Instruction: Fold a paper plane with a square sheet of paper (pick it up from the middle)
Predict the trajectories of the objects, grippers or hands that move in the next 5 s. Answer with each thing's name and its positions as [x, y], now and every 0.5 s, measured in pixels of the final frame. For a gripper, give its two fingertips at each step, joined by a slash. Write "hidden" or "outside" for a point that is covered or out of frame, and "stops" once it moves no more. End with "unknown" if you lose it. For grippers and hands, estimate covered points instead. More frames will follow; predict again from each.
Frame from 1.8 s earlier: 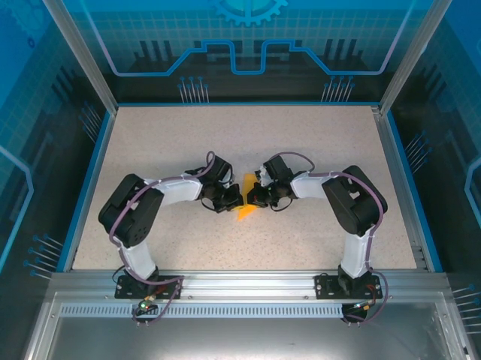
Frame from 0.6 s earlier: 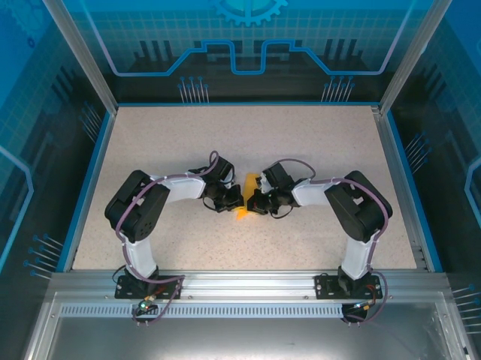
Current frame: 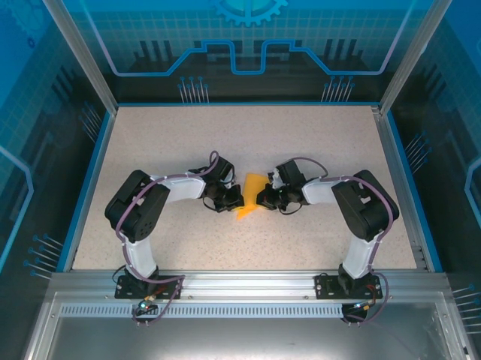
robot's left gripper: [242, 207]/[242, 207] [242, 207]/[242, 207] [242, 207]/[242, 207] [242, 207]/[242, 207] [245, 197]/[247, 197] [243, 200]/[244, 200] [240, 198]/[244, 196] [244, 206]/[253, 207] [242, 212]/[252, 215] [241, 209]/[251, 212] [240, 208]/[250, 212]
robot's right gripper: [257, 204]/[257, 204] [263, 199]/[264, 200] [273, 196]/[274, 197] [266, 197]/[271, 200] [264, 198]/[269, 202] [261, 197]/[266, 201] [256, 197]/[259, 199] stops

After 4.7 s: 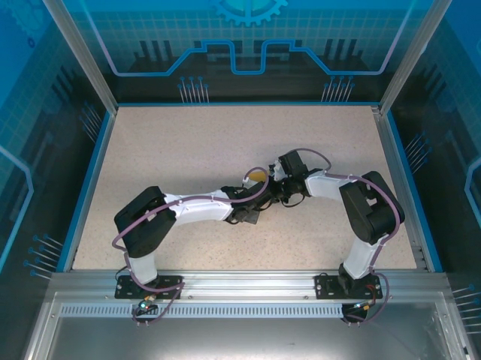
robot's left gripper: [241, 209]/[251, 212] [238, 209]/[249, 212] [238, 208]/[249, 211] [242, 208]/[253, 212] [243, 210]/[250, 213] [244, 209]/[249, 211] [246, 209]/[246, 209] [244, 207]/[244, 207] stops
robot's right gripper: [257, 196]/[258, 197] [255, 198]/[257, 198] [256, 198]/[257, 199] [256, 198]/[257, 199] [256, 197]/[257, 198] [256, 197]/[257, 198] [257, 195]/[259, 196] [268, 186]/[274, 190] [255, 195]/[257, 196] [249, 192]/[250, 193] [249, 192]/[250, 193]

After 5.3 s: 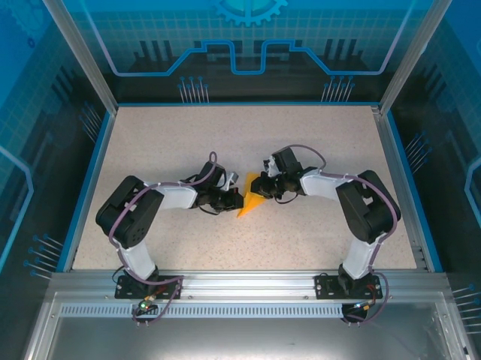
robot's right gripper: [250, 191]/[252, 192] [248, 190]/[250, 191] [243, 185]/[245, 187] [247, 188]/[249, 189] [249, 193]/[252, 194] [249, 193]/[252, 194] [249, 193]/[252, 194] [250, 192]/[253, 194] [260, 186]/[264, 188] [256, 195]/[259, 197] [246, 193]/[249, 194]

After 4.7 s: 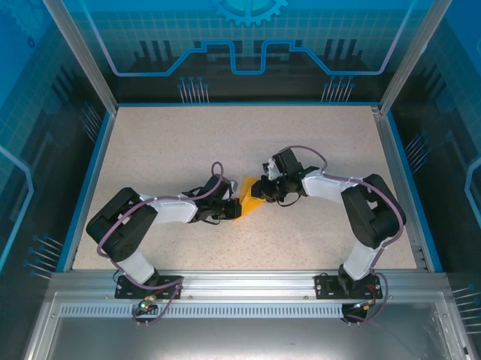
robot's left gripper: [239, 212]/[240, 212] [236, 211]/[237, 211] [237, 212]/[237, 212] [237, 211]/[238, 211] [237, 211]/[237, 211] [236, 211]/[237, 211] [236, 211]/[237, 211] [236, 211]/[237, 211] [233, 212]/[235, 211] [233, 212]/[234, 212] [230, 215]/[232, 214]
robot's right gripper: [251, 196]/[254, 197] [246, 194]/[248, 195] stops

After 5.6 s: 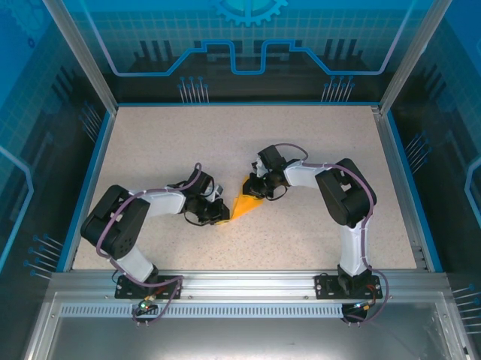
robot's left gripper: [227, 220]/[229, 220] [233, 206]/[236, 205] [239, 212]/[240, 212] [235, 219]/[236, 218] [234, 211]/[238, 210] [233, 215]/[235, 215] [226, 220]/[228, 219] [241, 202]/[243, 201] [240, 207]/[240, 207] stops

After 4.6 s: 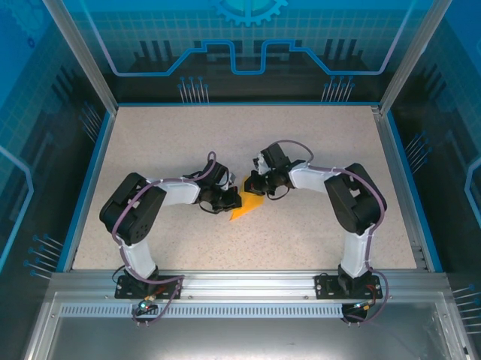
robot's right gripper: [245, 191]/[245, 191] [247, 193]/[247, 193] [257, 185]/[257, 185] [263, 178]/[263, 178] [257, 174]/[257, 174] [259, 184]/[260, 184] [268, 178]/[268, 178] [253, 178]/[253, 178] [248, 196]/[248, 196] stops

